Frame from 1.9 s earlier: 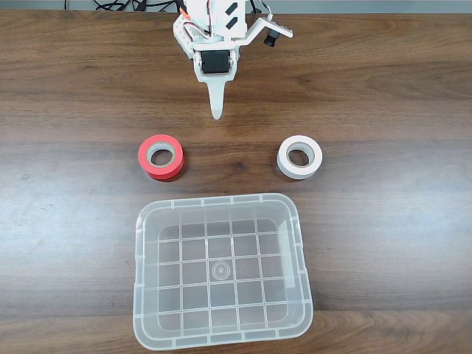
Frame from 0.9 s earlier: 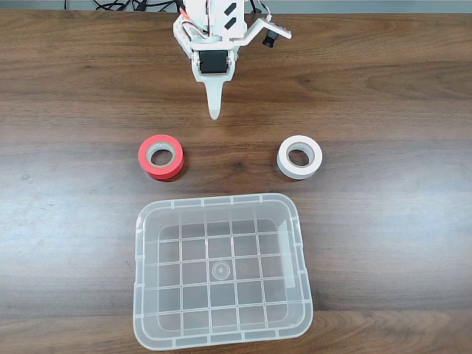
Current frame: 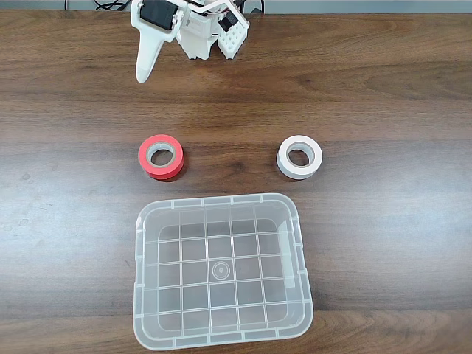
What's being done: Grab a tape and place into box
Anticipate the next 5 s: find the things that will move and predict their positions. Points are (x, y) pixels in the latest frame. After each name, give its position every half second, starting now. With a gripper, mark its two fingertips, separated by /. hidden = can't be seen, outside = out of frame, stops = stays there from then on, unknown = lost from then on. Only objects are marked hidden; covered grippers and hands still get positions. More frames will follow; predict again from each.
red tape roll: (161, 157) (161, 157) (161, 157) (161, 157) (161, 157) (161, 157) (156, 151) (158, 138) (175, 156) (206, 228) (218, 262)
gripper: (140, 84)/(140, 84) (136, 97)/(136, 97) (155, 128)/(155, 128) (157, 135)/(156, 150) (153, 138)/(151, 154) (158, 141)/(157, 153) (158, 142)/(157, 146) (160, 118)/(160, 122) (172, 127)/(172, 130) (201, 211)/(202, 216) (212, 243)/(214, 247)

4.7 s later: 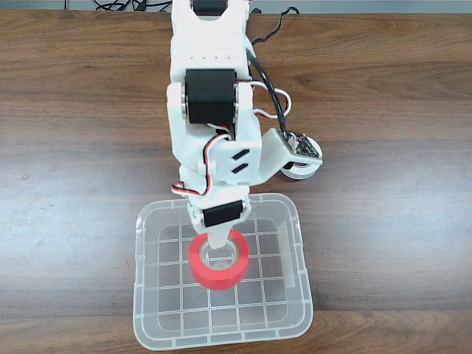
red tape roll: (218, 259) (218, 265) (211, 270) stops
gripper: (211, 234)/(213, 239) (212, 242)/(214, 247) (212, 251)/(218, 268) (210, 226)/(212, 230) (214, 137)/(215, 140) (230, 69)/(230, 69) (223, 104)/(223, 104) (222, 108)/(222, 108) (214, 117)/(214, 117) stops

